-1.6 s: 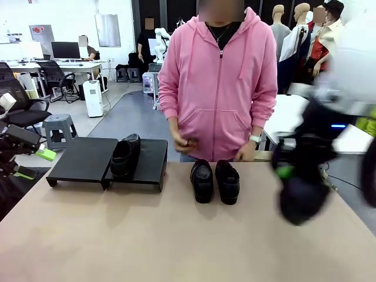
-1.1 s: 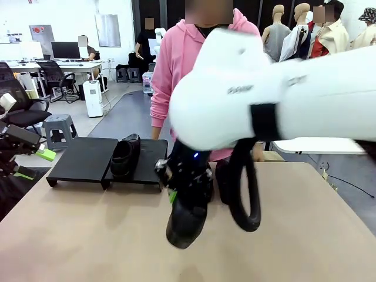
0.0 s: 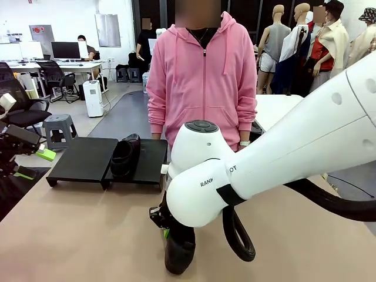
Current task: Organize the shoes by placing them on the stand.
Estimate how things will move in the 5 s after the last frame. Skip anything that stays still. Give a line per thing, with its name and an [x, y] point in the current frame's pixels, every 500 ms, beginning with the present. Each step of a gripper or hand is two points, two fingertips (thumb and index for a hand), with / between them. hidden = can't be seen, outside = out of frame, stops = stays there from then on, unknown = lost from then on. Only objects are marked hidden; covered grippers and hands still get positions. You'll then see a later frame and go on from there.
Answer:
hand on the left: [160, 161]/[157, 167] [159, 161]/[156, 167] [160, 160]/[157, 167] [162, 160]/[159, 167] [167, 160]/[163, 167] [171, 160]/[167, 166] [174, 160]/[170, 166] [175, 160]/[172, 166] [177, 159]/[173, 165] outside outside
hand on the right: outside outside outside [240, 162]/[244, 168] [243, 162]/[247, 168] [246, 163]/[250, 168] stops
robot's left gripper: [52, 158]/[34, 174] [52, 158]/[34, 174] [52, 158]/[34, 174] [52, 158]/[34, 174] [52, 158]/[34, 174] [52, 158]/[34, 174] [52, 158]/[34, 174] [52, 158]/[34, 174] [86, 171]/[61, 183] [181, 238]/[145, 232] [179, 237]/[143, 232]
robot's right gripper: [166, 235]/[165, 235] [171, 233]/[160, 232] [198, 189]/[171, 177] [317, 168]/[290, 149] [362, 201]/[341, 177] stops

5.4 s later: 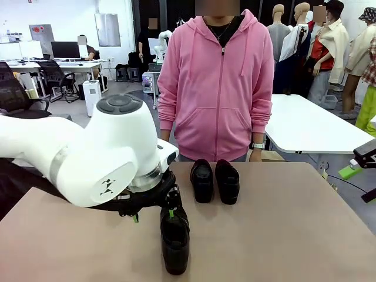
black leather shoe: [175, 236] [175, 236] [175, 237] [175, 237] [175, 236] [159, 190] [149, 185] [151, 167] [151, 144] [152, 155] [151, 155]
hand on the left: outside outside outside outside outside [180, 160]/[177, 166] [184, 160]/[181, 166] [187, 160]/[184, 166] stops
robot's left gripper: [173, 214]/[140, 218] [173, 231]/[142, 234] [169, 233]/[147, 235] [163, 236]/[156, 237] [164, 237]/[163, 237] [149, 197]/[148, 197] [133, 187]/[132, 187] [137, 189]/[136, 189] [143, 136]/[142, 136] [147, 147]/[146, 148] [147, 150]/[147, 150]

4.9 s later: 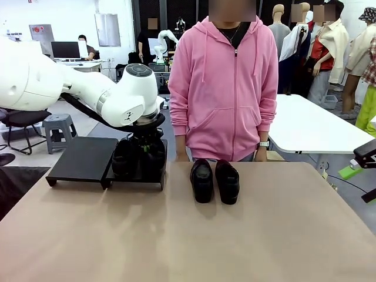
hand on the left: [189, 160]/[185, 166] [184, 160]/[181, 166] [180, 161]/[177, 167] [176, 161]/[173, 167] stops
hand on the right: [254, 161]/[258, 167] [252, 162]/[256, 168] [250, 163]/[254, 168] [248, 164]/[253, 169] [247, 163]/[251, 169] [246, 163]/[250, 168] [245, 163]/[249, 168] [244, 163]/[248, 168] [244, 163]/[248, 168] [245, 163]/[249, 168] outside
robot's left gripper: [148, 150]/[147, 150] [149, 149]/[141, 150] [159, 138]/[138, 140] [170, 165]/[140, 167] [114, 178]/[92, 194] [92, 157]/[80, 183] [95, 162]/[80, 187] stops
robot's right gripper: [364, 201]/[341, 176] [364, 201]/[341, 176] [364, 201]/[341, 176] [364, 201]/[341, 176] [364, 201]/[341, 176] [364, 201]/[341, 176] [364, 201]/[341, 176] [364, 201]/[341, 176] [364, 201]/[341, 176] [333, 195]/[309, 178] [250, 180]/[228, 183]

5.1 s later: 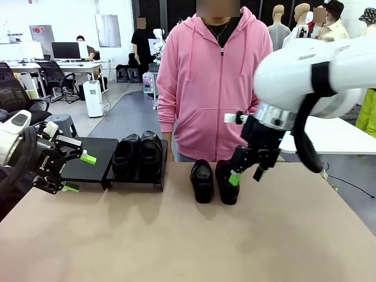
robot's right gripper: [253, 181]/[231, 183] [257, 184]/[235, 186] [219, 159]/[193, 156] [229, 163]/[204, 161] [233, 172]/[208, 170] [223, 176]/[199, 175] [218, 177]/[195, 174] [216, 177]/[196, 175] [212, 179]/[203, 178] [209, 180]/[209, 180] [207, 176]/[206, 176]

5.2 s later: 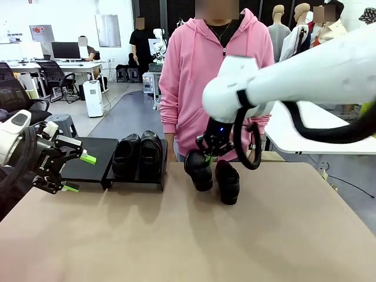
black leather shoe: [199, 170] [212, 180] [217, 191] [191, 209] [166, 228] [161, 230] stops
robot's right gripper: [207, 165]/[207, 165] [236, 178]/[235, 178] [231, 183]/[230, 183] [181, 226]/[180, 226] [163, 234]/[163, 233] [169, 234]/[164, 231] [186, 225]/[168, 214] [310, 199]/[278, 179] [366, 199]/[344, 170] [364, 197]/[339, 169] [365, 197]/[341, 170]

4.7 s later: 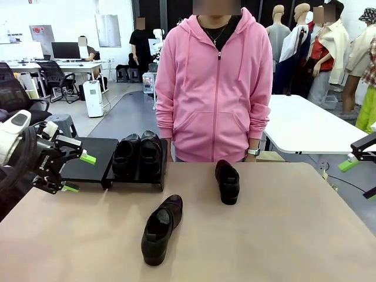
black leather shoe: [162, 230] [162, 230] [162, 230] [162, 230] [162, 230] [162, 230] [162, 230] [162, 230] [162, 230] [162, 230] [154, 216]
hand on the left: [172, 163]/[169, 169] [172, 162]/[169, 168] [173, 161]/[169, 167] [173, 160]/[170, 166] [174, 159]/[171, 165] [175, 158]/[172, 165] [177, 159]/[174, 165] [179, 159]/[176, 165] [182, 159]/[179, 165] [185, 158]/[182, 164] [187, 158]/[184, 164]
robot's left gripper: [94, 162]/[79, 187] [94, 162]/[79, 187] [94, 162]/[79, 187] [174, 222]/[143, 232] [192, 246]/[159, 245] [190, 236]/[157, 235] [186, 213]/[157, 208] [187, 226]/[159, 222] [186, 233]/[165, 230] [178, 235]/[170, 234] [172, 232]/[171, 232]

